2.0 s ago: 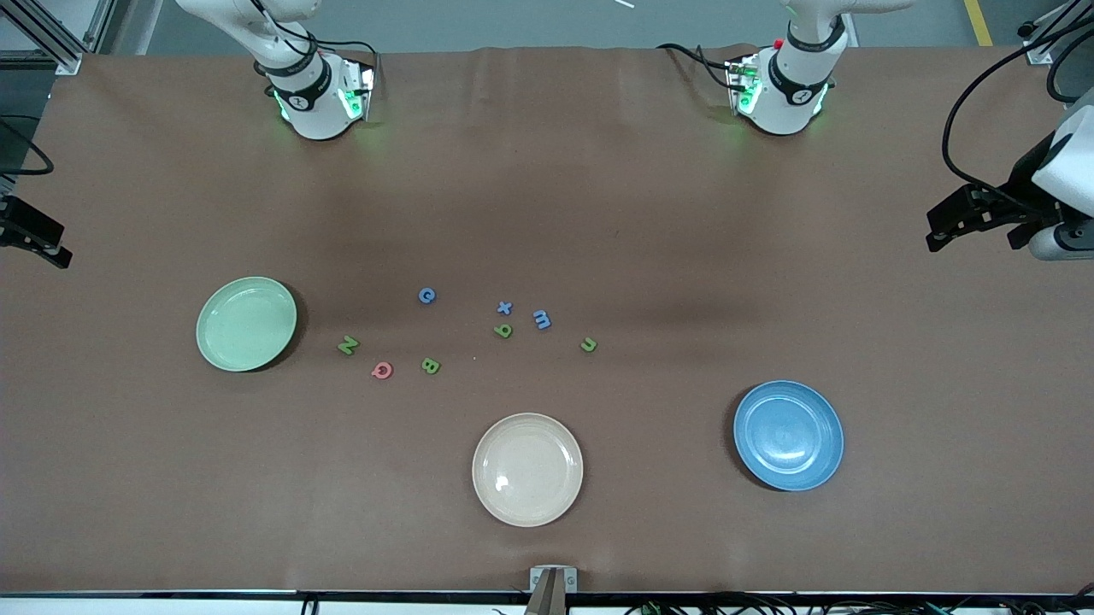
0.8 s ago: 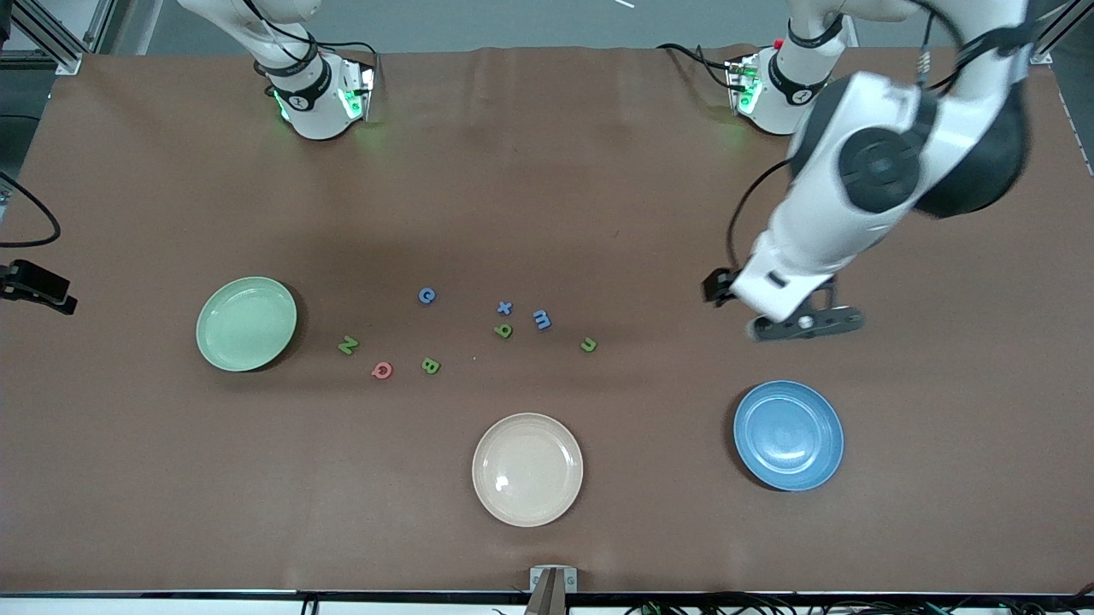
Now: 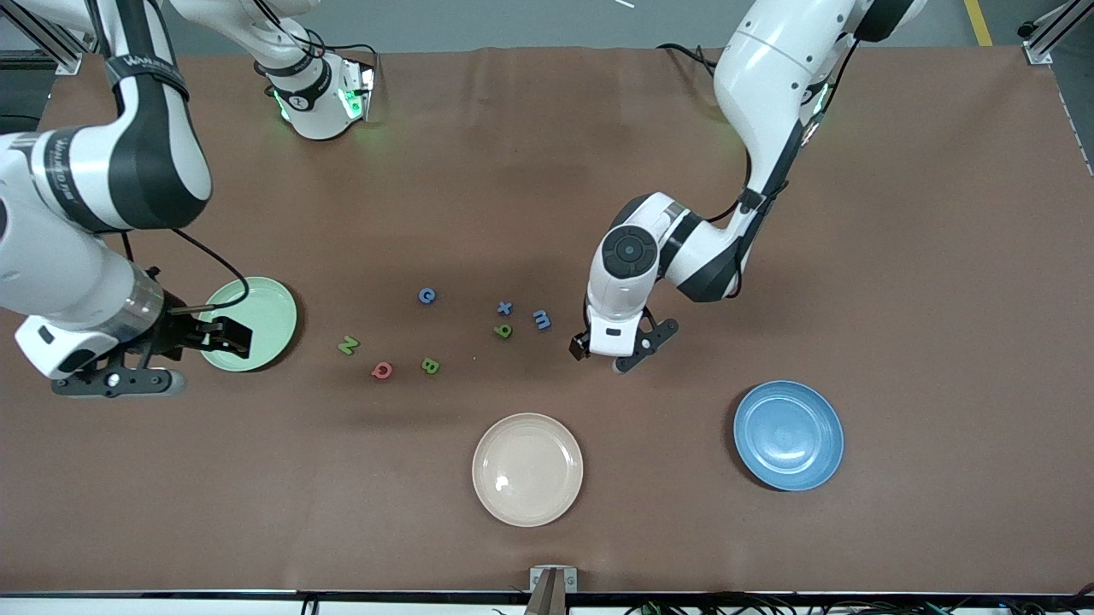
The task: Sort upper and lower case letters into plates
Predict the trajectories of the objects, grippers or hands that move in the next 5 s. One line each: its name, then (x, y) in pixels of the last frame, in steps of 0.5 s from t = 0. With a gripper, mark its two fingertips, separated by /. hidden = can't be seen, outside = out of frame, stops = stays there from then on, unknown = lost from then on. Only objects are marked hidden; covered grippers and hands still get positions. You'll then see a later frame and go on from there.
green letter N: (349, 345) (349, 345) (349, 345) (349, 345) (349, 345) (349, 345) (349, 345) hidden hidden (239, 328) hidden
robot's left gripper: (586, 353)/(620, 326) (581, 358)/(601, 338) (579, 351)/(591, 338) (600, 368)/(609, 359) (741, 413)/(753, 405) (789, 416)/(811, 404) (668, 396)/(708, 373) (566, 351)/(602, 333) (544, 343)/(576, 325) (532, 328)/(559, 313) (537, 325)/(549, 317)
robot's right gripper: (182, 354)/(244, 352) (241, 347)/(295, 355) (289, 349)/(331, 361) (306, 340)/(344, 356) (325, 338)/(361, 353) (338, 344)/(355, 352) (335, 341)/(350, 348) (236, 340)/(252, 342) (215, 332)/(231, 332) (214, 333)/(246, 332) (255, 349)/(302, 349)

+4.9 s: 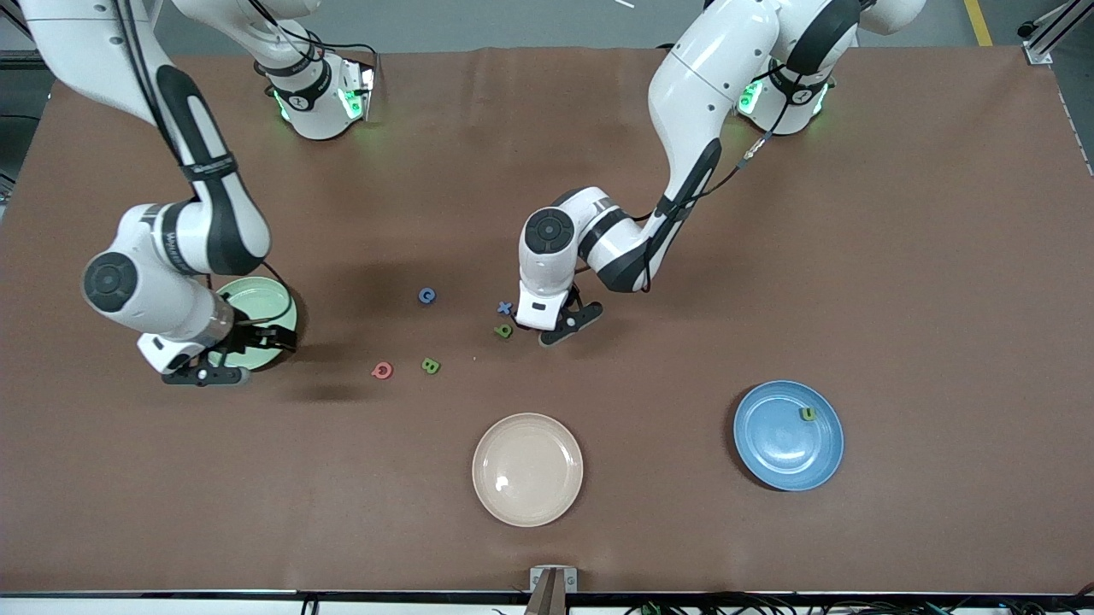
red letter Q: (381, 369) (381, 369) (381, 369) (381, 369) (381, 369) (367, 371) hidden (241, 326) (253, 323) (260, 321) hidden
robot's left gripper: (536, 326)/(552, 316) (563, 356)/(574, 348) (706, 422)/(716, 412) (804, 432)/(815, 424) (761, 434)/(794, 412) (588, 370)/(619, 341) (522, 355)/(541, 327) (501, 350)/(519, 325) (500, 345)/(515, 324) (500, 340)/(509, 327) (499, 338)/(506, 328)
robot's right gripper: (245, 349)/(291, 348) (302, 358)/(347, 363) (346, 368)/(389, 374) (364, 367)/(396, 372) (373, 369)/(389, 372) (358, 370)/(374, 372) (273, 339)/(289, 340) (234, 325)/(250, 325) (247, 318)/(263, 317) (252, 324)/(295, 325) (348, 326)/(390, 341)

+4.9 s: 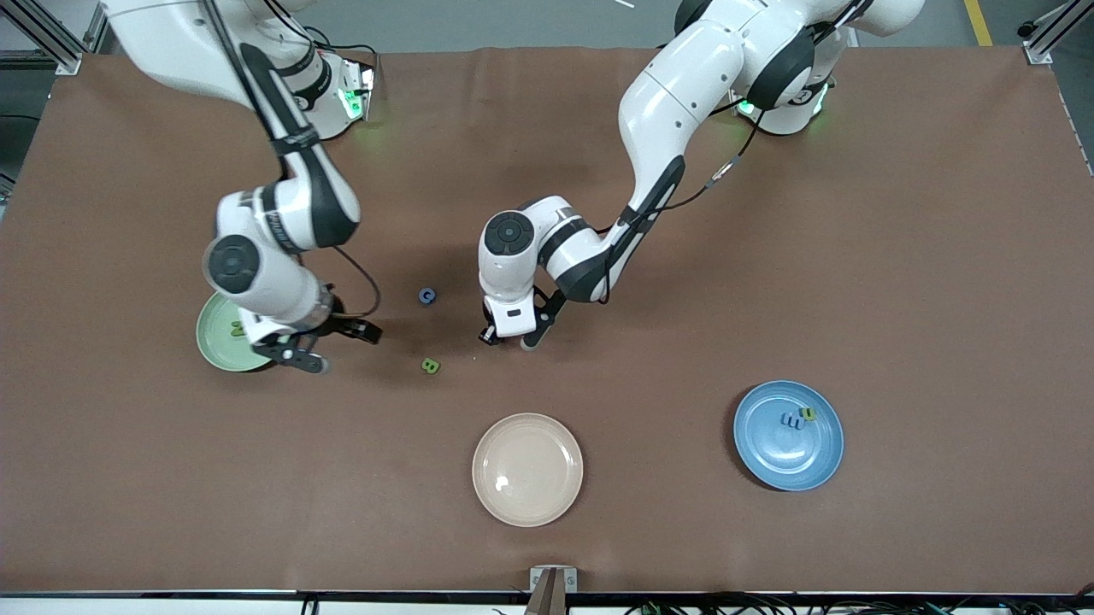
green letter B: (431, 366) hidden hidden hidden hidden hidden hidden hidden hidden hidden (280, 323)
robot's left gripper: (499, 338)/(506, 328) (515, 351)/(522, 340) (620, 396)/(630, 385) (719, 426)/(732, 418) (773, 425)/(785, 419) (775, 431)/(806, 415) (657, 405)/(693, 373) (546, 359)/(568, 320) (509, 326)/(519, 287) (505, 317)/(511, 286) (504, 310)/(507, 299)
robot's right gripper: (334, 325)/(376, 339) (391, 346)/(429, 365) (402, 358)/(437, 378) (417, 358)/(443, 372) (422, 361)/(441, 371) (425, 362)/(438, 370) (390, 348)/(405, 355) (282, 318)/(298, 322) (267, 313)/(282, 316) (260, 310)/(275, 314) (262, 312)/(301, 318)

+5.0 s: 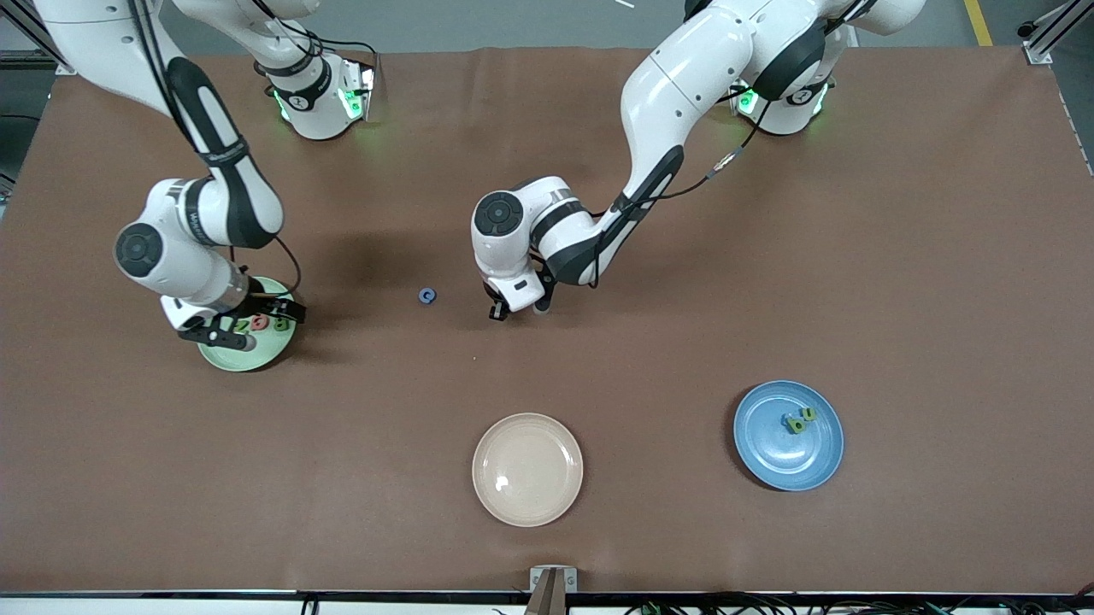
robot's left gripper: (504, 310)/(507, 299) (559, 358)/(564, 346) (683, 427)/(690, 415) (780, 446)/(788, 435) (779, 455)/(803, 424) (781, 458)/(816, 421) (807, 426)/(856, 396) (870, 373)/(935, 352) (926, 308)/(1003, 292) (937, 244)/(1017, 233) (932, 222)/(1006, 213)
robot's right gripper: (262, 312)/(301, 318) (360, 293)/(401, 304) (387, 301)/(426, 312) (408, 296)/(447, 306) (409, 290)/(443, 299) (417, 292)/(441, 298) (422, 295)/(437, 299) (398, 286)/(413, 290) (258, 282)/(275, 284) (231, 294)/(247, 295) (246, 299)/(261, 300)

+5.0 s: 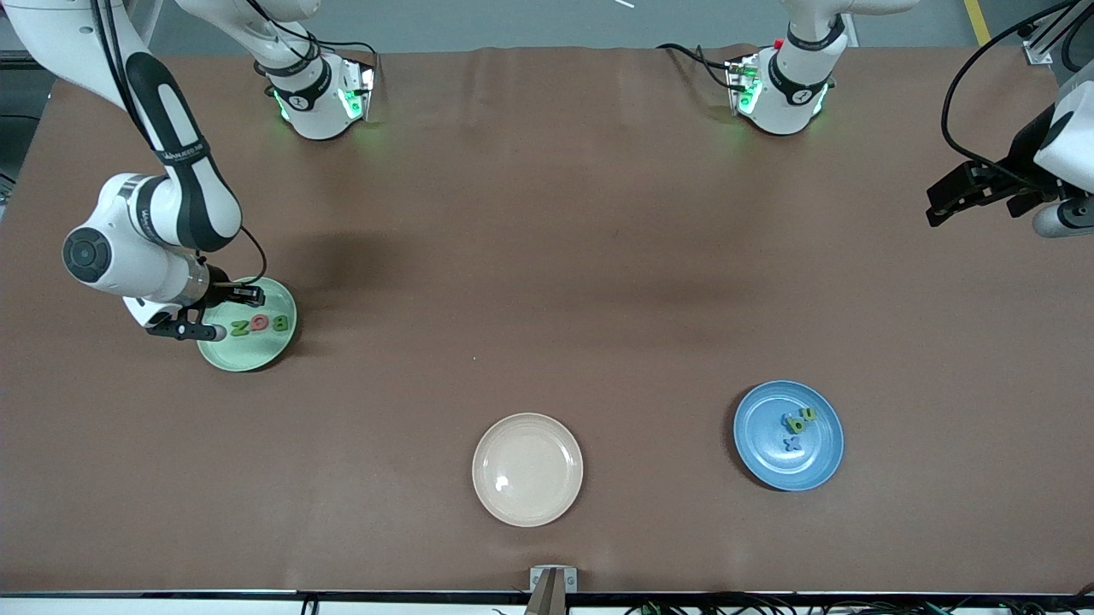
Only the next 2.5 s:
robot's left gripper: (932, 222)/(1006, 213) (922, 229)/(996, 221) (915, 235)/(989, 228) stops
robot's right gripper: (246, 299)/(261, 300) (250, 299)/(264, 301) (237, 296)/(269, 298) (146, 258)/(197, 259) (33, 238)/(103, 238) (34, 246)/(109, 250)

